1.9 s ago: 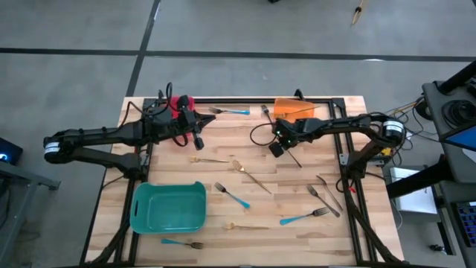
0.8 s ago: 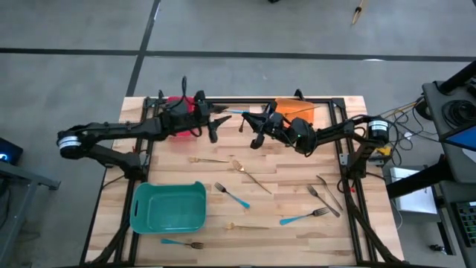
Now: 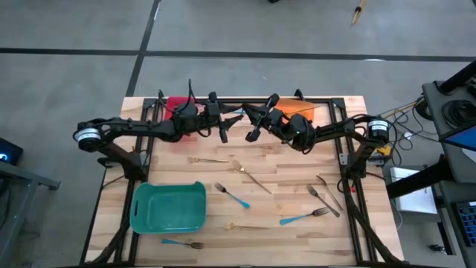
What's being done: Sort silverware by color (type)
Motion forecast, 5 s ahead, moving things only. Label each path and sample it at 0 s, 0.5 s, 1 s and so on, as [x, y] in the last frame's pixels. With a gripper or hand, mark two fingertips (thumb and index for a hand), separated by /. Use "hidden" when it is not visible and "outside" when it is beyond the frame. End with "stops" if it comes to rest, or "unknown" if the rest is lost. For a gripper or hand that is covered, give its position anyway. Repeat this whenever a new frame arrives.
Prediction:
black fork: [242, 112] [241, 113] [237, 113] [229, 112] [208, 112] [186, 112] [175, 112] [177, 113] stops
robot's left gripper: [241, 108]/[243, 114] [244, 112]/[245, 117] [244, 114]/[244, 115] [233, 107]/[233, 107] [200, 97]/[200, 97] [184, 102]/[184, 102] [177, 110]/[177, 110] [180, 112]/[180, 112] stops
robot's right gripper: [243, 104]/[243, 104] [241, 106]/[241, 106] [241, 107]/[241, 106] [244, 102]/[248, 97] [254, 99]/[258, 95] [265, 94]/[268, 90] [271, 97]/[273, 94] stops

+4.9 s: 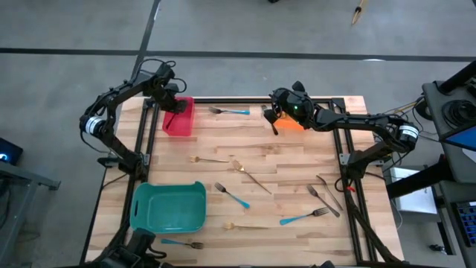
robot's left gripper: [178, 114]/[178, 114] [178, 114]/[178, 114] [177, 114]/[178, 115] [182, 99]/[183, 100] [200, 87]/[201, 90] [202, 99]/[203, 101] [204, 119]/[205, 121] [202, 122]/[203, 123] [207, 109]/[209, 111] [216, 126]/[216, 128] [209, 138]/[209, 141]
robot's right gripper: [270, 94]/[272, 92] [270, 94]/[272, 92] [270, 94]/[272, 92] [259, 104]/[261, 102] [250, 122]/[251, 120] [249, 126]/[250, 124] [250, 113]/[252, 111] [257, 103]/[258, 101] [254, 102]/[256, 99] [248, 104]/[249, 101] [233, 109]/[234, 106]

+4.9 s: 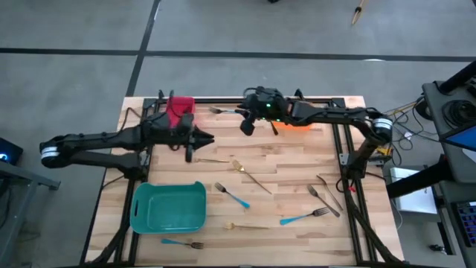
blue-handled fork: [229, 112] [229, 112] [229, 112] [229, 112] [229, 112] [229, 112] [229, 112] [230, 111] [227, 112] [219, 127] [211, 146]
hand on the right: outside outside outside [245, 266]/[249, 256] [249, 265]/[254, 251] [251, 261]/[254, 245] [251, 259]/[256, 243] [246, 260]/[257, 241] [229, 265]/[260, 242] outside outside
robot's left gripper: [214, 137]/[214, 140] [194, 142]/[194, 145] [190, 138]/[191, 141] [189, 144]/[189, 147] [188, 148]/[189, 151] [186, 142]/[187, 144] [185, 136]/[185, 139] [176, 121]/[177, 122] [165, 110]/[166, 111] [166, 111]/[167, 112] [165, 124]/[165, 126]
robot's right gripper: [236, 109]/[237, 107] [225, 107]/[226, 104] [222, 108]/[223, 105] [226, 111]/[227, 109] [230, 112]/[231, 108] [227, 113]/[228, 108] [230, 116]/[230, 113] [228, 112]/[228, 112] [227, 106]/[227, 106] [218, 115]/[218, 115] [209, 146]/[209, 146]

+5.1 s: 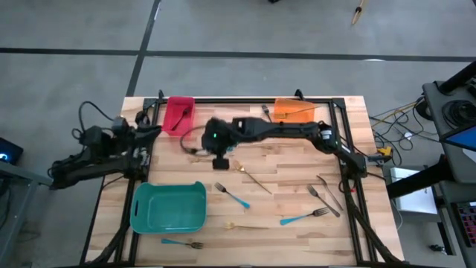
blue-handled fork: [210, 150] [196, 167] [183, 184] [177, 192] [178, 193] [180, 198] [168, 214] stops
robot's left gripper: [162, 127]/[162, 129] [158, 133]/[158, 135] [164, 132]/[163, 134] [164, 131]/[163, 133] [164, 131]/[164, 133] [166, 133]/[165, 134] [167, 134]/[167, 135] [171, 139]/[171, 141] [174, 146]/[173, 147] [189, 141]/[188, 142] [193, 149]/[192, 150]
robot's right gripper: [208, 151]/[208, 151] [191, 170]/[191, 170] [184, 186]/[184, 186] [180, 190]/[180, 190] [183, 191]/[183, 191] [183, 194]/[183, 193] [182, 192]/[182, 192] [181, 185]/[181, 185] [201, 167]/[201, 166] [202, 159]/[202, 159] [206, 158]/[206, 158]

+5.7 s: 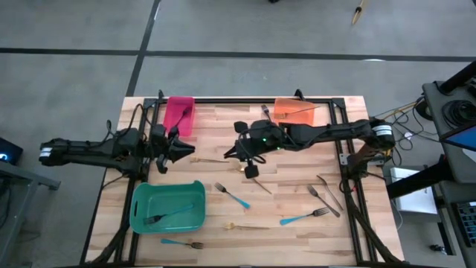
robot's left gripper: [196, 149]/[195, 150] [204, 149]/[204, 150] [207, 151]/[207, 153] stops
robot's right gripper: [225, 155]/[225, 155] [229, 155]/[229, 154] [231, 143]/[231, 143] [246, 154]/[246, 153] [241, 140]/[241, 140] [243, 144]/[243, 144] [251, 151]/[251, 151] [254, 157]/[254, 157] [264, 170]/[264, 169] [253, 178]/[256, 172] [248, 177]/[252, 171]

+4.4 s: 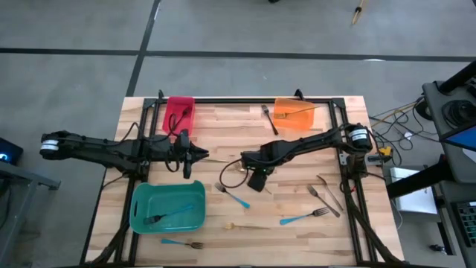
gold fork: [251, 176] [251, 176] [251, 176] [254, 175] [255, 156] [265, 129] [293, 106] [309, 101] [306, 103] [303, 107] [302, 109]
hand on the right: outside outside outside outside outside outside outside [345, 264]/[348, 249] [341, 262]/[343, 246] [335, 260]/[337, 244] [331, 259]/[333, 243]
robot's left gripper: [209, 153]/[209, 155] [209, 153]/[209, 154] [209, 152]/[209, 154] [210, 150]/[210, 151] [210, 147]/[210, 149] [205, 143]/[205, 146] [196, 129]/[197, 131] stops
robot's right gripper: [258, 177]/[260, 172] [249, 176]/[252, 170] [251, 178]/[253, 174] [248, 172]/[248, 172] [248, 159]/[248, 159] [255, 128]/[255, 127] [293, 104]/[293, 104] [302, 105]/[302, 104] [299, 104]/[299, 103] [298, 109]/[298, 109] [297, 111]/[297, 111]

